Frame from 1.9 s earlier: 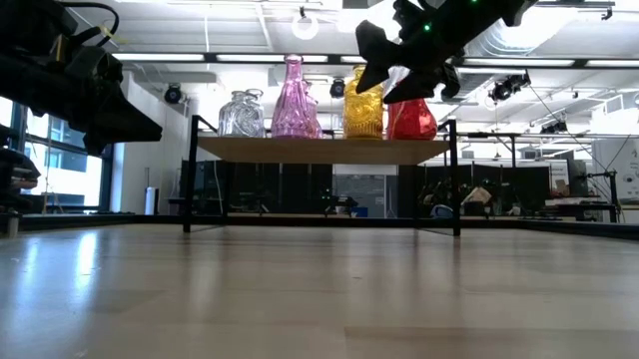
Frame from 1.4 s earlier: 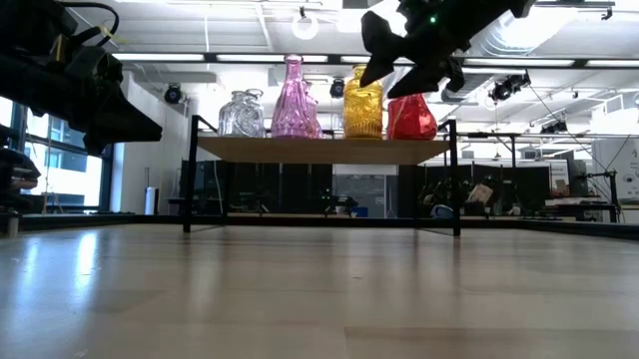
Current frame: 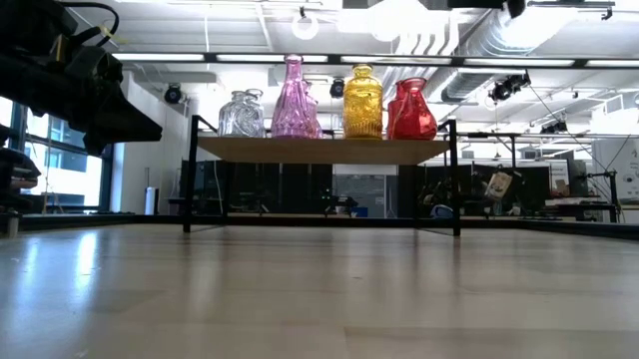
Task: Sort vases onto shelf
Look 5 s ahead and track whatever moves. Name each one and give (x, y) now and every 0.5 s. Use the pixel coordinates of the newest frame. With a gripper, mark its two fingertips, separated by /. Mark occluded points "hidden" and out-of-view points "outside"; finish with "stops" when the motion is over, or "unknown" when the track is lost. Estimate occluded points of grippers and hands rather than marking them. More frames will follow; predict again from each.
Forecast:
robot's left gripper: (162, 138)/(162, 133) (162, 138)/(162, 133) (162, 138)/(162, 133) (162, 138)/(162, 133) (168, 124)/(168, 119) (176, 41)/(174, 32) (218, 43)/(217, 36) (257, 39)/(258, 34) (285, 69)/(286, 65) (292, 71)/(294, 67) (281, 76)/(283, 73)
robot's right gripper: outside/(443, 3) outside/(486, 13) (495, 23)/(483, 58) (501, 43)/(483, 77) (500, 69)/(484, 99) (501, 88)/(487, 116) stops

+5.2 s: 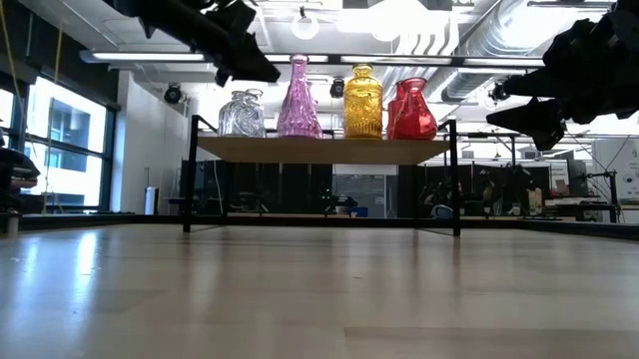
robot's left gripper: (278, 78)/(281, 75) (281, 86)/(283, 83) (284, 88)/(286, 85) (285, 92)/(288, 90) (286, 90)/(288, 88) (287, 94)/(289, 92) (282, 75)/(284, 73) (285, 92)/(288, 89) (290, 95)/(293, 93) (292, 96)/(294, 94) (284, 80)/(286, 77)

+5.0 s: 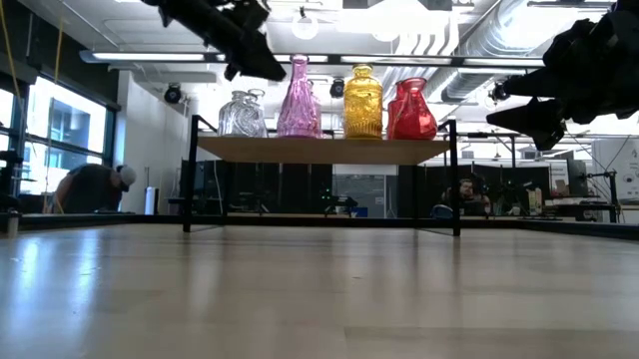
robot's left gripper: (284, 80)/(286, 77) (252, 45)/(255, 42) (196, 18)/(197, 14) (159, 44)/(158, 40) (172, 83)/(171, 75) (178, 108)/(177, 97) stops
robot's right gripper: (502, 91)/(487, 119) (502, 91)/(487, 119) (502, 92)/(487, 119) (501, 92)/(487, 119) (501, 92)/(487, 119) (501, 92)/(487, 119) (501, 92)/(487, 119) (501, 93)/(487, 119) (496, 113)/(486, 136) stops

